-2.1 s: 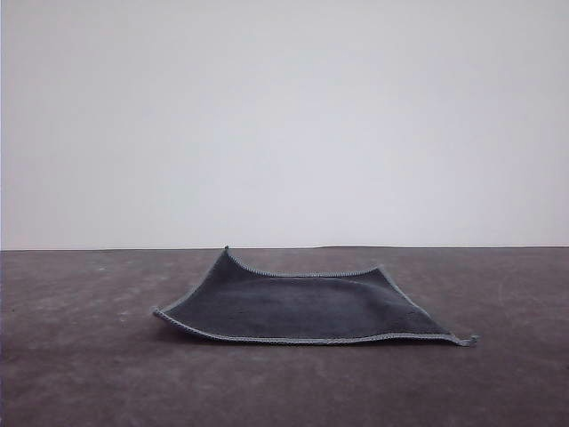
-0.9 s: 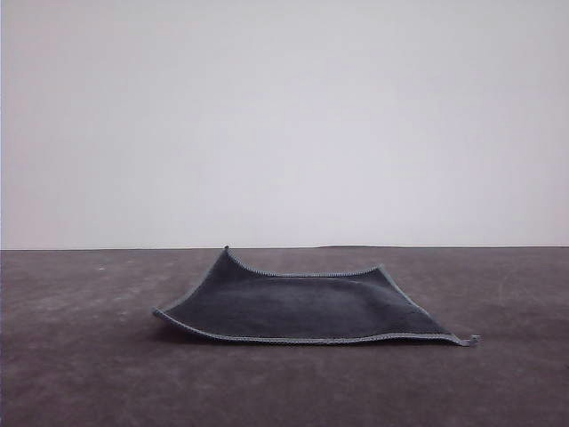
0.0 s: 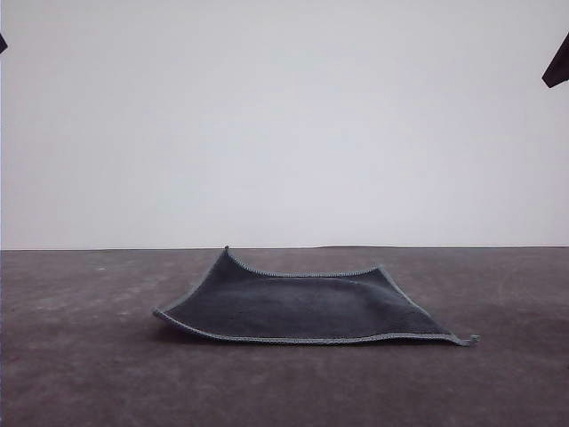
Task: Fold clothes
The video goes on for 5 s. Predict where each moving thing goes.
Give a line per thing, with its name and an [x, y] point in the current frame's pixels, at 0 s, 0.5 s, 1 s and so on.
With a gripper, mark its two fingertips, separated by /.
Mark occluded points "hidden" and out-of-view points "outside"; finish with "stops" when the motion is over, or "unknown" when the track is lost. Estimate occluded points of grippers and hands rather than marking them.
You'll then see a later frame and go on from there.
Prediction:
gray and purple cloth: [300, 306] [300, 306] [300, 306] [300, 306] [300, 306] [300, 306] [300, 306] [300, 306] [299, 301] [297, 287] [297, 281]
left gripper: [4, 49]/[0, 76] [71, 118]/[0, 164] [145, 160]/[85, 199] [225, 204]/[175, 237] [240, 226]/[192, 258] [254, 244]/[206, 276] [256, 255]/[221, 276] [244, 264]/[239, 266] [232, 260]/[227, 262] [213, 243]/[209, 246] [211, 222]/[206, 225]
right gripper: [546, 84]/[567, 110] [509, 99]/[560, 128] [452, 166]/[497, 194] [390, 238]/[429, 264] [379, 247]/[413, 274] [364, 254]/[396, 280] [352, 260]/[377, 280] [357, 275]/[365, 280] [362, 270]/[366, 272] [363, 243]/[368, 246] [358, 230]/[362, 233]

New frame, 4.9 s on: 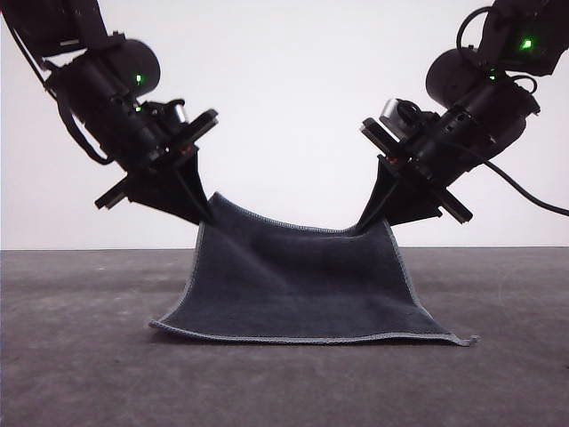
gray and purple cloth: [297, 283] [295, 275] [297, 292] [297, 316] [297, 316] [297, 316] [296, 316] [296, 316] [289, 315] [247, 304] [216, 304]
left gripper: [212, 223]/[208, 226] [205, 218]/[200, 222] [192, 226]/[172, 240] [153, 153]/[111, 191] [50, 72]/[28, 115] [14, 40]/[0, 84] [11, 32]/[0, 76] [8, 23]/[0, 67] stops
right gripper: [356, 230]/[360, 233] [366, 227]/[372, 230] [385, 222]/[397, 231] [404, 175]/[430, 197] [433, 151]/[468, 179] [435, 177]/[468, 204] [421, 234]/[447, 254] [407, 291]/[426, 305] [391, 301]/[398, 306] [303, 231]/[308, 235] [211, 231]/[221, 237]

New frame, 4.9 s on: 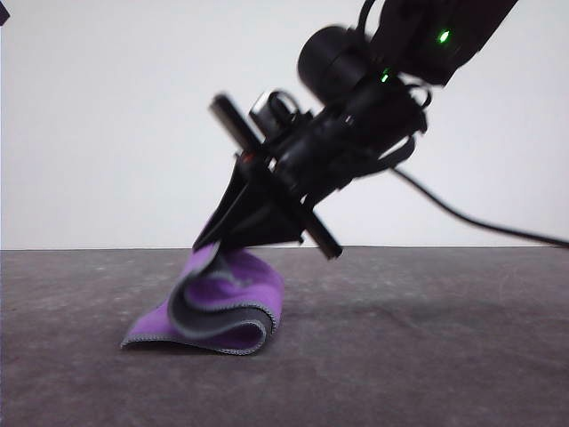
gray and purple cloth: [217, 303] [210, 308] stops
right gripper: [195, 248]/[200, 252] [278, 164]/[307, 176] [390, 102]/[426, 114] [453, 93]/[477, 102] [469, 110]/[477, 116] [472, 113]/[477, 119] [472, 112]/[477, 118] [472, 112]/[477, 118] outside outside outside

